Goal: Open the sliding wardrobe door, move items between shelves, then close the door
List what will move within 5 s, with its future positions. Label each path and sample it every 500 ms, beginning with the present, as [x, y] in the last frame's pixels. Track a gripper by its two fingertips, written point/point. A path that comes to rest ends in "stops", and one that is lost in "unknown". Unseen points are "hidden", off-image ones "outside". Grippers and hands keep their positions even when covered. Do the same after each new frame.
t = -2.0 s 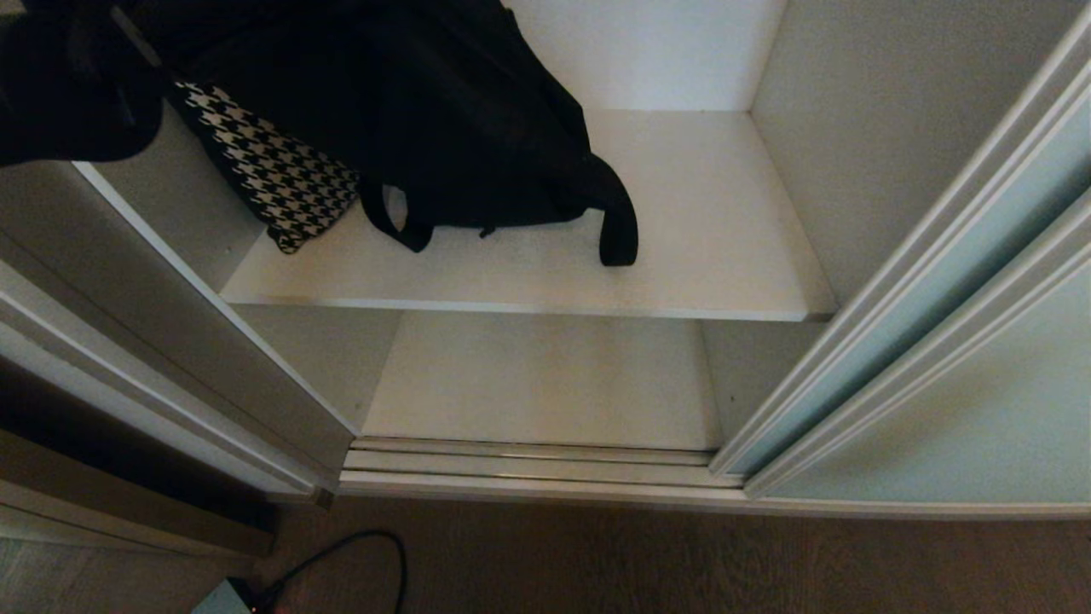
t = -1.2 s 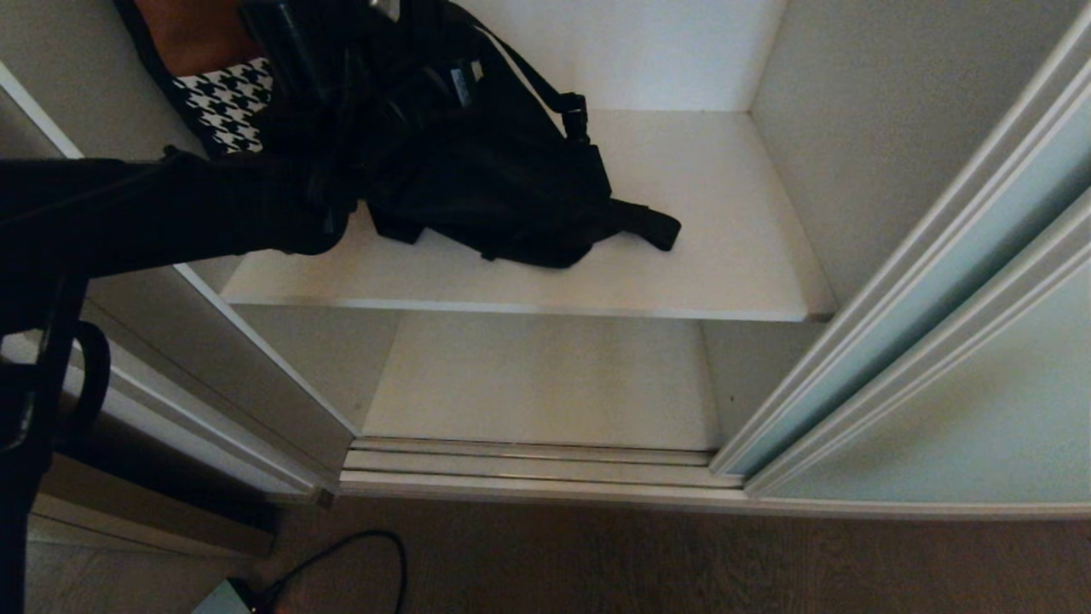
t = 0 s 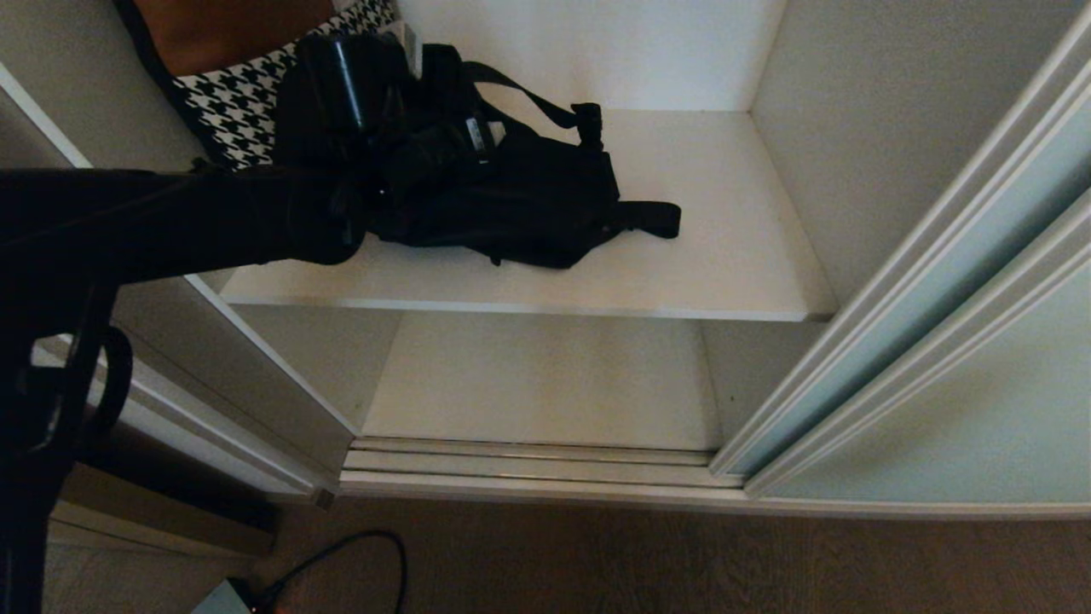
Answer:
black backpack: [455, 162] [442, 152] [434, 160] [440, 197] [446, 211] [451, 224] [457, 193] [463, 159] [466, 163] [467, 177] [467, 177]
robot's left gripper: [440, 137]/[487, 127] [400, 116]/[471, 96] [368, 96]/[453, 73] [365, 189]/[453, 177] [364, 260]/[452, 253] [378, 292]/[461, 285] [416, 233]/[489, 215] [432, 189]/[500, 169] [381, 162]/[464, 142] [275, 183]/[383, 166] [88, 205]/[157, 200]

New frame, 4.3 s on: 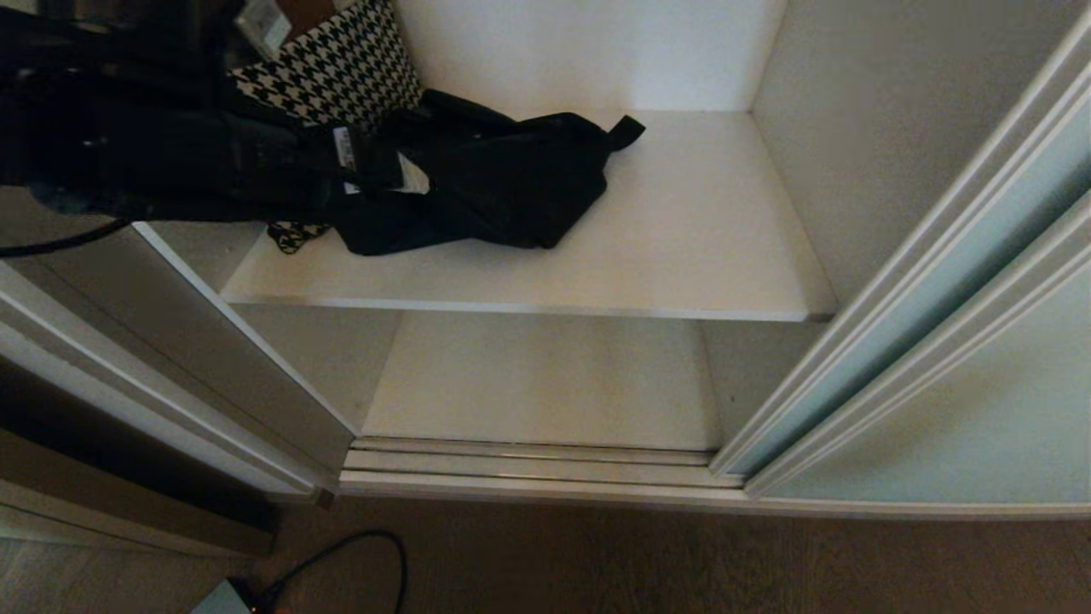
black backpack: [467, 177] [467, 177] [467, 177] [467, 178] [468, 180] [469, 181] [473, 166] [482, 133] stops
pale blue sliding wardrobe door: [975, 392] [975, 392] [975, 392] [975, 392] [975, 392] [975, 392] [973, 360] [966, 276] [964, 268] [962, 260] [961, 259]
robot's left gripper: [318, 191]/[417, 178] [175, 177]/[257, 163] outside outside outside outside stops

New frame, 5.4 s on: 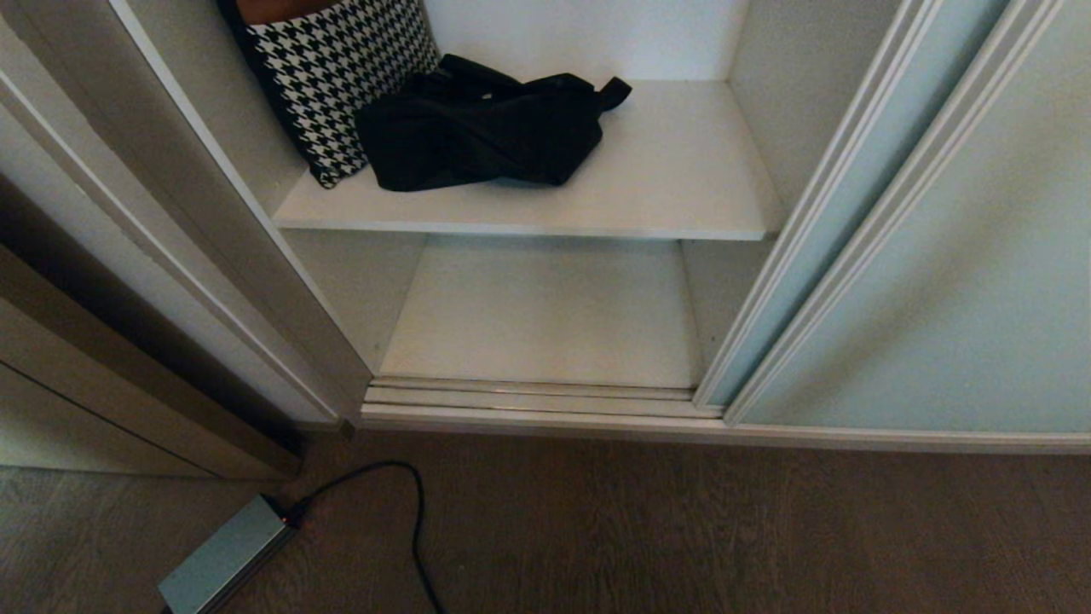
pale blue sliding wardrobe door: [961, 259] [961, 259] [961, 259] [961, 259] [961, 259] [961, 259] [961, 259] [961, 259] [953, 254] [931, 241] [909, 231]
robot's right gripper: outside outside outside [1077, 112]/[1077, 114] [1016, 146]/[1016, 148] [965, 156]/[965, 158] [962, 170]/[962, 172] [945, 177]/[945, 179] [907, 176]/[907, 177] [815, 182]/[815, 183] [810, 197]/[811, 198]

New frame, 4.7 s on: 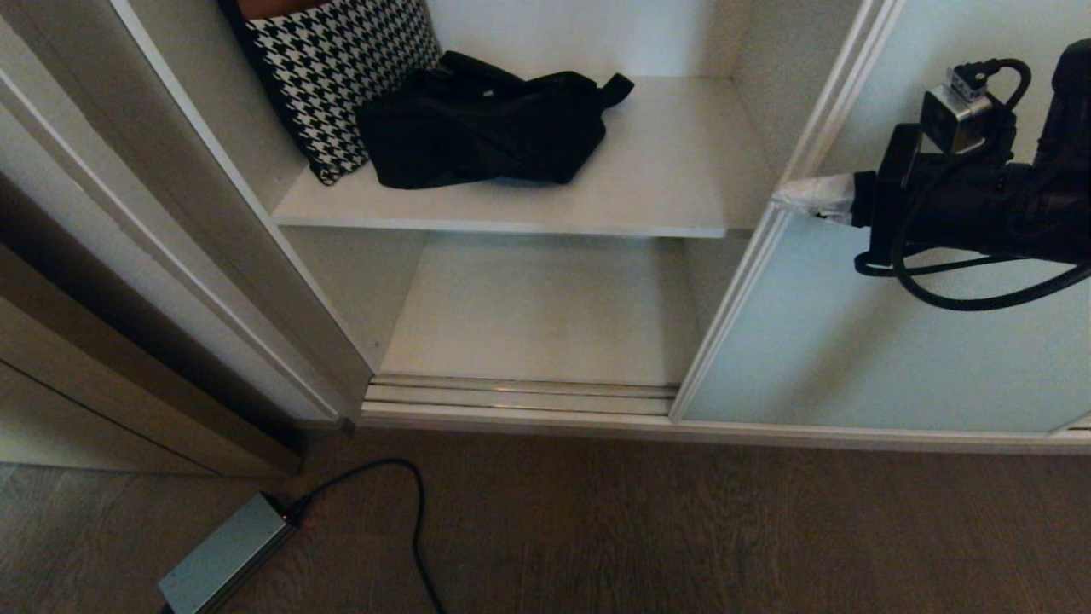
pale blue sliding wardrobe door: [922, 235] [902, 229] [891, 225] [888, 223] [889, 223] [885, 222] [876, 219] [848, 210] [813, 205] [785, 202] [769, 198]
robot's right gripper: [784, 191]/[784, 193] [852, 190]/[852, 191] [860, 163]/[861, 163] [794, 137]/[796, 138] [756, 145]/[758, 145] [750, 143]/[752, 143] [719, 140]/[721, 140] [646, 161]/[647, 162] [647, 157]/[649, 158] [914, 94]/[915, 95] outside

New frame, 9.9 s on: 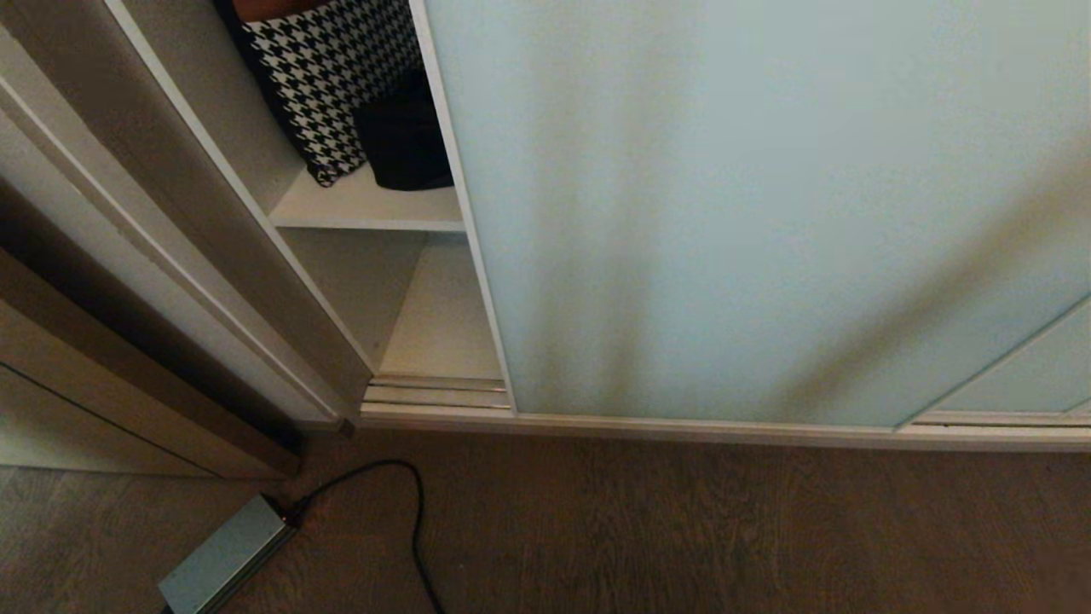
pale blue sliding wardrobe door: [762, 196] [762, 196] [762, 196] [762, 196] [762, 196] [762, 196] [762, 196] [760, 196] [749, 194] [739, 192] [716, 189]

